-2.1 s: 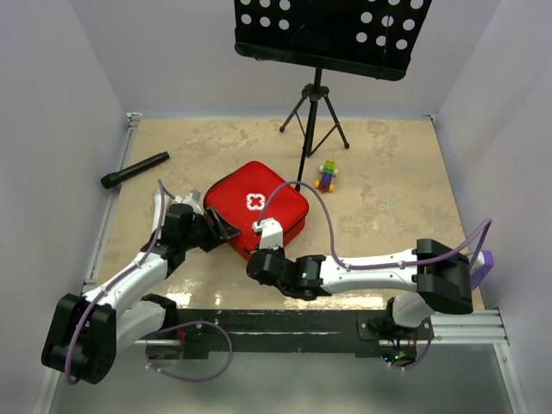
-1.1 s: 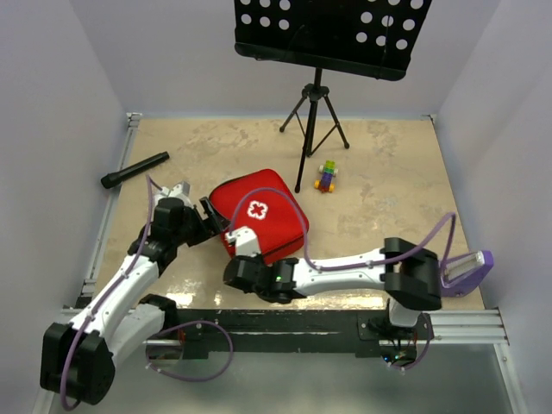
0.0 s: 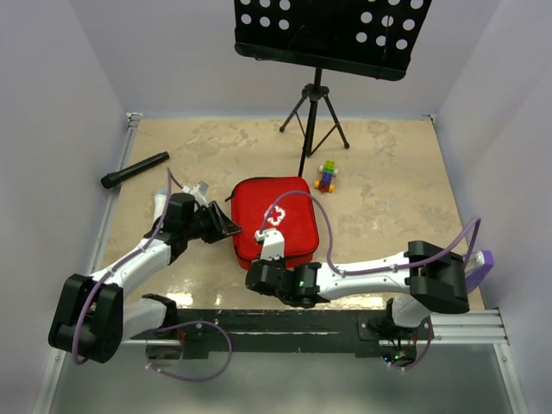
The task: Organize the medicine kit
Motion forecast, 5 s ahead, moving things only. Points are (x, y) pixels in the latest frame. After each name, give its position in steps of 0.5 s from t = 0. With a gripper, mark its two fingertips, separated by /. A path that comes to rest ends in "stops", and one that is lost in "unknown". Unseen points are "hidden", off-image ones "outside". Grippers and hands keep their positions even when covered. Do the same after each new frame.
red first-aid kit: (274, 221) (277, 224) (265, 224) (265, 208) (270, 213) (280, 216) (279, 218) (270, 225) (261, 232) (269, 231) (272, 230)
robot's left gripper: (232, 231)/(238, 228) (235, 229)/(239, 227) (198, 219)/(219, 210) (208, 247)/(226, 236) (219, 233)/(229, 225) (230, 217)/(230, 217) (228, 218)/(228, 218) (212, 225)/(224, 216) (214, 245)/(230, 235) (226, 235)/(227, 235) (229, 235)/(229, 235)
robot's right gripper: (260, 276)/(260, 276) (278, 278)/(278, 278) (243, 268)/(243, 268) (232, 245)/(232, 245) (239, 254)/(239, 254) (259, 264)/(259, 263) (269, 271)/(270, 271) (270, 279)/(270, 279) (223, 275)/(223, 275) (235, 274)/(235, 274) (248, 274)/(248, 274)

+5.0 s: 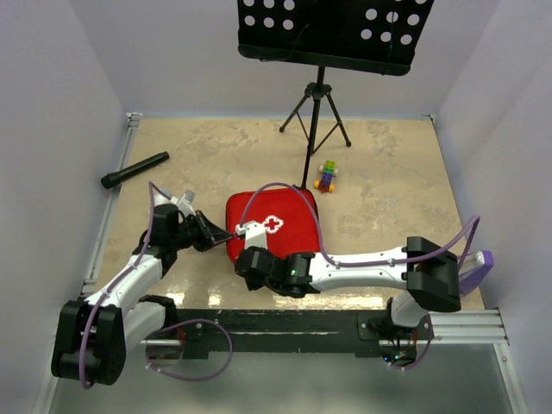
red first-aid kit: (273, 230) (270, 230) (260, 233) (250, 229) (239, 211) (242, 215) (251, 214) (256, 216) (253, 215) (249, 212) (249, 211)
robot's left gripper: (229, 235)/(229, 235) (226, 233)/(227, 233) (216, 229)/(217, 229) (189, 217)/(210, 204) (199, 244)/(218, 231) (204, 237)/(218, 224) (216, 228)/(222, 222) (192, 233)/(209, 218) (197, 253)/(213, 238) (202, 249)/(217, 234) (213, 232)/(213, 232)
robot's right gripper: (246, 274)/(246, 274) (276, 276)/(276, 276) (292, 283)/(292, 283) (255, 283)/(255, 283) (232, 260)/(232, 260) (243, 269)/(243, 269) (256, 269)/(256, 269) (261, 273)/(261, 273) (252, 266)/(252, 266) (238, 262)/(238, 262) (238, 262)/(238, 262)

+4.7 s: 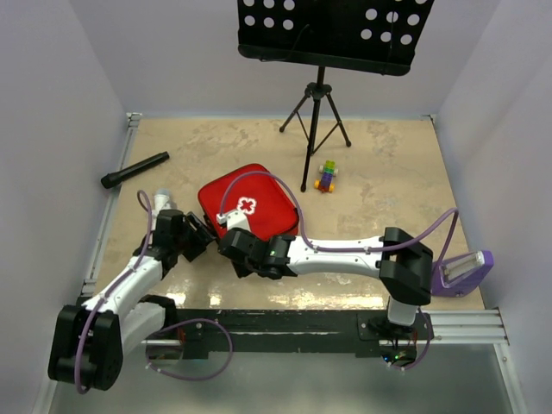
red first-aid kit: (248, 211) (249, 210) (248, 208) (248, 203) (248, 198) (244, 193) stops
robot's left gripper: (204, 246)/(216, 235) (214, 231)/(214, 231) (213, 230)/(213, 230) (208, 225)/(208, 225) (213, 224)/(213, 224) (213, 223)/(213, 223) (209, 229)/(215, 226) (193, 228)/(217, 219) (194, 203)/(224, 201) (189, 204)/(219, 201) (188, 203)/(219, 200)
robot's right gripper: (238, 262)/(238, 262) (245, 263)/(246, 263) (271, 249)/(271, 249) (300, 225)/(300, 225) (305, 210)/(305, 210) (301, 199)/(304, 200) (307, 195)/(323, 199) (301, 207)/(317, 208) (307, 206)/(324, 206) (320, 204)/(338, 206) (320, 205)/(339, 206)

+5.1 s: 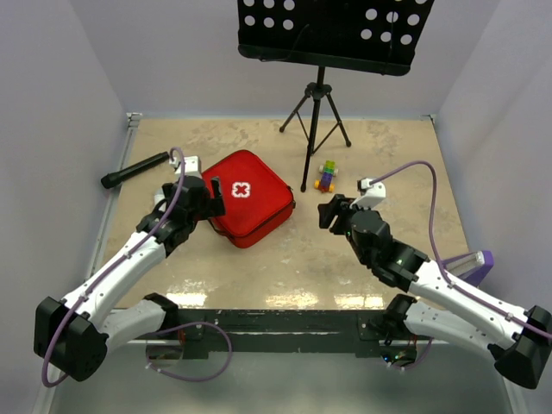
red first-aid kit: (242, 197) (242, 197) (242, 199) (239, 204) (243, 213) (245, 211) (245, 206) (244, 201) stops
robot's left gripper: (189, 203)/(219, 200) (202, 220)/(230, 217) (200, 219)/(227, 213) (207, 205)/(233, 201) (215, 186)/(241, 184) (201, 214)/(227, 208) (211, 211)/(234, 206) (216, 214)/(235, 210) (209, 215)/(230, 210) (209, 213)/(231, 209) (197, 206)/(221, 200)
robot's right gripper: (320, 205)/(339, 206) (285, 183)/(305, 184) (265, 181)/(284, 180) (259, 213)/(276, 210) (246, 248)/(265, 242) (239, 278)/(257, 270) (248, 250)/(267, 246) (248, 224)/(268, 220) (235, 253)/(254, 247) (254, 224)/(271, 220) (256, 238)/(269, 232)

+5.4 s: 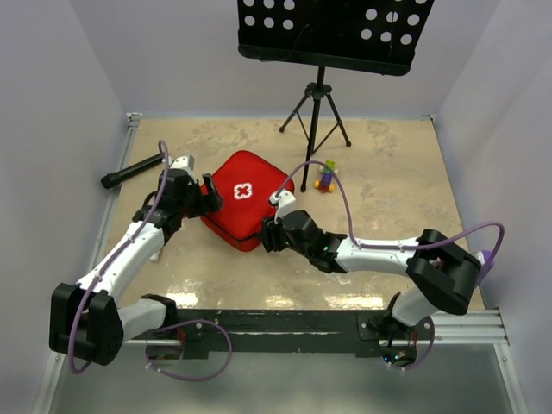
red first-aid kit: (244, 199) (245, 198) (245, 198) (245, 197) (247, 199) (251, 208) (256, 205) (264, 195) (268, 196) (263, 207) (259, 214)
robot's left gripper: (198, 206)/(222, 200) (199, 203)/(223, 198) (199, 203)/(223, 198) (199, 202)/(222, 198) (201, 202)/(221, 198) (205, 209)/(222, 204) (191, 194)/(218, 186) (212, 188)/(236, 183) (221, 187)/(225, 187) (214, 201)/(215, 201) (209, 207)/(210, 207)
robot's right gripper: (258, 235)/(269, 229) (255, 245)/(265, 238) (255, 239)/(257, 237) (260, 238)/(260, 238) (258, 241)/(258, 241) (242, 257)/(242, 257) (253, 248)/(253, 248) (268, 236)/(268, 236) (271, 238)/(271, 238) (267, 253)/(267, 253) (263, 262)/(263, 262)

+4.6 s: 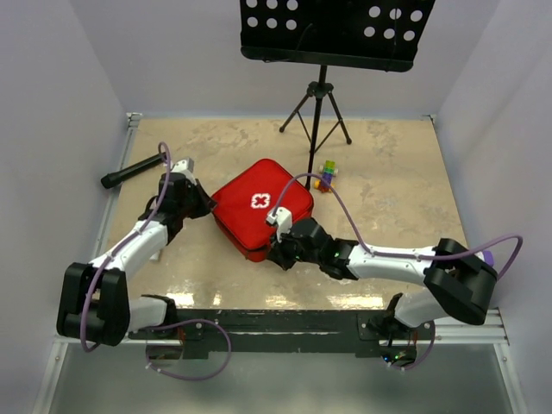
red first-aid kit: (262, 209) (259, 215) (253, 223) (248, 232) (244, 237) (247, 232) (246, 232) (249, 225) (252, 219) (256, 216) (259, 216)
robot's left gripper: (213, 203)/(214, 203) (209, 209)/(209, 209) (202, 211)/(203, 210) (199, 212)/(199, 212) (198, 213)/(198, 212) (191, 207)/(208, 199) (186, 217)/(207, 209) (199, 233)/(218, 225) (206, 229)/(223, 224) (217, 239)/(227, 236) (221, 240)/(229, 238)
robot's right gripper: (266, 256)/(266, 256) (262, 264)/(262, 264) (241, 276)/(241, 276) (226, 283)/(226, 283) (214, 288)/(214, 288) (210, 275)/(217, 260) (238, 255)/(250, 243) (241, 234)/(256, 226) (248, 211)/(261, 205) (264, 222)/(277, 214) (271, 244)/(285, 237)

